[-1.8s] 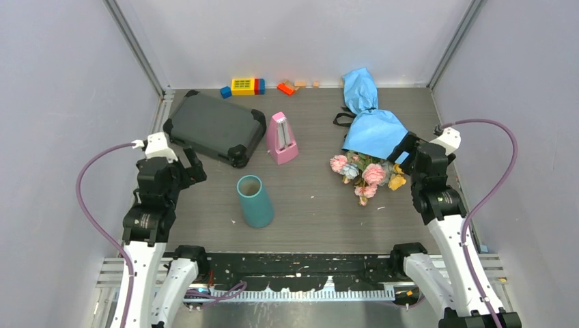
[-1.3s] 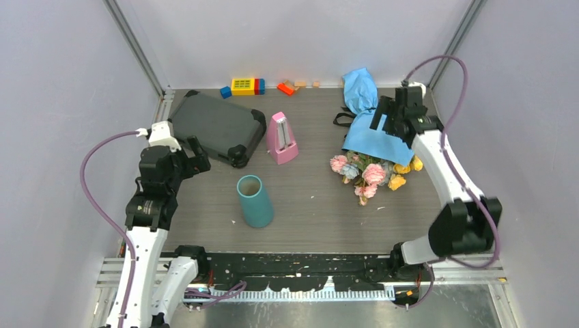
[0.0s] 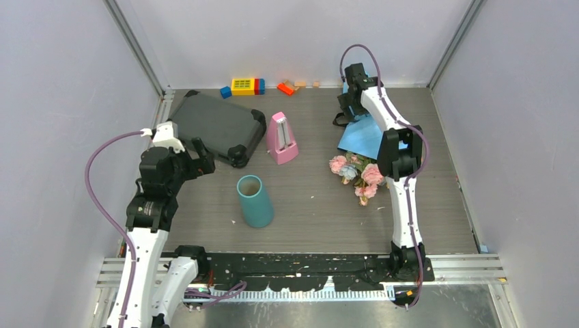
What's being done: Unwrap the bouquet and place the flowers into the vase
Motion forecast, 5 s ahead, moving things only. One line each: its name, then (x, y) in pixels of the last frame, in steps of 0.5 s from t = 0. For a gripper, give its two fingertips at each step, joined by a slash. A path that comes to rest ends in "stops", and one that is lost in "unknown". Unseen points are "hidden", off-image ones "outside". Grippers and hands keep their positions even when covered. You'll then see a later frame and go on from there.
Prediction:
flower bouquet in blue wrapping with black ribbon: (368, 139) (369, 139) (368, 138) (364, 135) (357, 129) (342, 136) (329, 148) (327, 153) (325, 157) (319, 153) (318, 153)
robot's left gripper: (184, 159)/(212, 153) (186, 160)/(214, 154) (186, 160)/(214, 154) (187, 158)/(215, 153) (203, 134)/(229, 133) (266, 122)/(283, 124) (299, 112)/(317, 118) (287, 115)/(310, 119) (300, 118)/(312, 120) (308, 121)/(309, 121) (305, 123)/(306, 123)
robot's right gripper: (354, 120)/(375, 110) (352, 109)/(375, 101) (354, 119)/(375, 113) (360, 115)/(362, 114) (350, 98)/(351, 98) (330, 106)/(331, 106) (314, 125)/(315, 125) (314, 130)/(314, 130) (313, 136)/(313, 135) (312, 139)/(319, 132) (311, 145)/(331, 136)

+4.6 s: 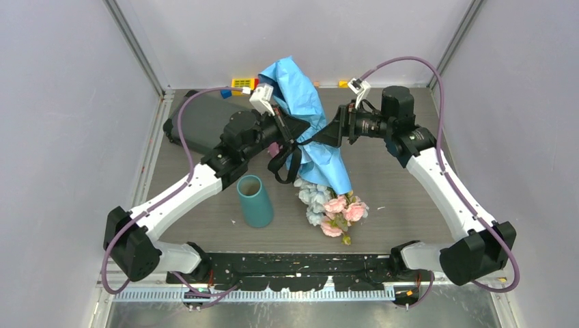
flower bouquet in blue wrapping with black ribbon: (317, 151) (318, 153) (320, 155) (322, 157) (333, 158) (346, 160) (346, 164) (346, 166) (350, 164) (353, 161) (349, 166)
robot's left gripper: (307, 123)/(308, 123) (305, 120)/(306, 120) (303, 122)/(304, 122) (304, 123)/(305, 123) (313, 122)/(317, 121) (302, 120)/(324, 121) (253, 121)/(280, 125) (226, 129)/(255, 136) (225, 139)/(254, 147) stops
robot's right gripper: (313, 138)/(324, 131) (308, 148)/(330, 138) (290, 150)/(314, 140) (300, 142)/(323, 135) (323, 138)/(324, 138) (349, 133)/(349, 133) (343, 137)/(343, 137) (344, 142)/(344, 143) (351, 135)/(351, 135) (356, 133)/(356, 133) (347, 144)/(348, 144)

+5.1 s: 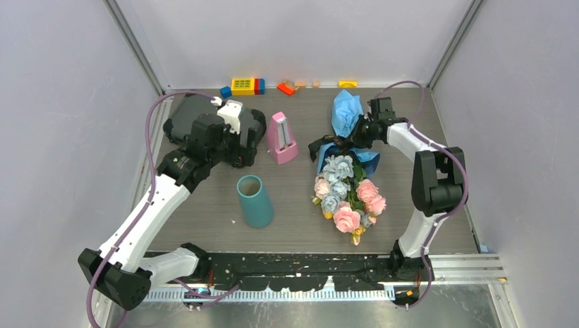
robot's right gripper: (345, 144)/(345, 144) (342, 139)/(356, 144) (352, 132)/(371, 138) (348, 142)/(361, 150) (347, 133)/(354, 137) (355, 128)/(355, 128) (360, 125)/(369, 130) (358, 141)/(370, 148) (352, 144)/(359, 149) (351, 146)/(356, 149) (353, 146)/(354, 147)

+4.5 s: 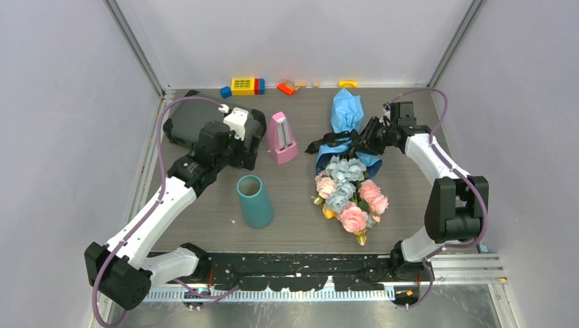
robot's left gripper: (229, 144)/(256, 154) (229, 144)/(256, 154) (229, 144)/(256, 154) (229, 144)/(256, 154) (230, 145)/(257, 154) (275, 138)/(296, 150) (302, 144)/(317, 151) (310, 148)/(319, 152) (313, 153)/(319, 156) (313, 152)/(319, 154) (313, 143)/(321, 146)
robot's right gripper: (351, 145)/(356, 149) (352, 146)/(354, 147) (357, 144)/(358, 144) (359, 138)/(359, 138) (361, 141)/(361, 141) (364, 140)/(364, 140) (366, 140)/(366, 140) (368, 138)/(368, 138) (370, 137)/(370, 137) (371, 136)/(371, 136) (366, 138)/(368, 138)

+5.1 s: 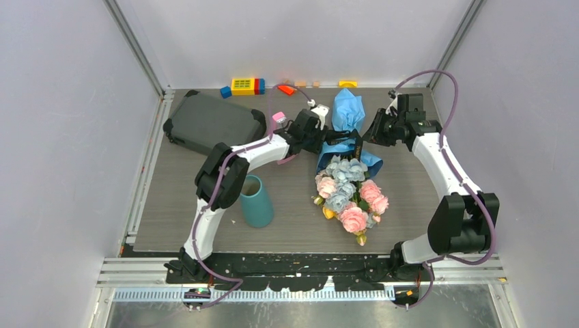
robot's left gripper: (312, 142)/(321, 146) (310, 139)/(324, 146) (310, 140)/(324, 146) (313, 130)/(328, 135) (318, 113)/(335, 117) (311, 126)/(328, 129) (311, 124)/(328, 127) (311, 125)/(327, 127) (311, 122)/(326, 123) (312, 123)/(327, 124) (313, 107)/(330, 108)

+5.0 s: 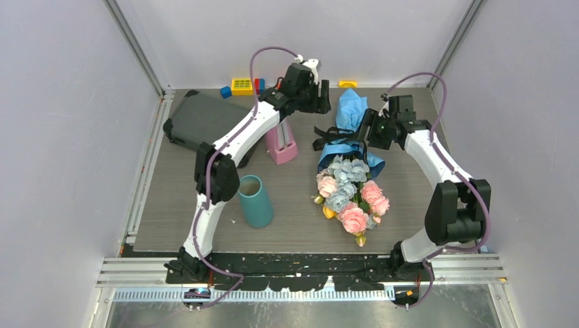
flower bouquet in blue wrapping with black ribbon: (351, 169) (350, 170) (348, 175) (345, 189) stops
robot's left gripper: (313, 106)/(330, 107) (303, 108)/(322, 111) (296, 116)/(316, 119) (296, 126)/(315, 130) (301, 146)/(319, 148) (279, 134)/(297, 136) (260, 136)/(278, 135) (258, 137)/(275, 136) (257, 139)/(275, 137) stops
robot's right gripper: (353, 139)/(368, 144) (336, 128)/(353, 132) (335, 142)/(343, 142) (326, 153)/(338, 152) (331, 145)/(348, 146) (304, 140)/(314, 138) (303, 156)/(310, 153) (305, 159)/(314, 154) (308, 161)/(311, 159) (312, 160)/(312, 160) (307, 153)/(312, 151)

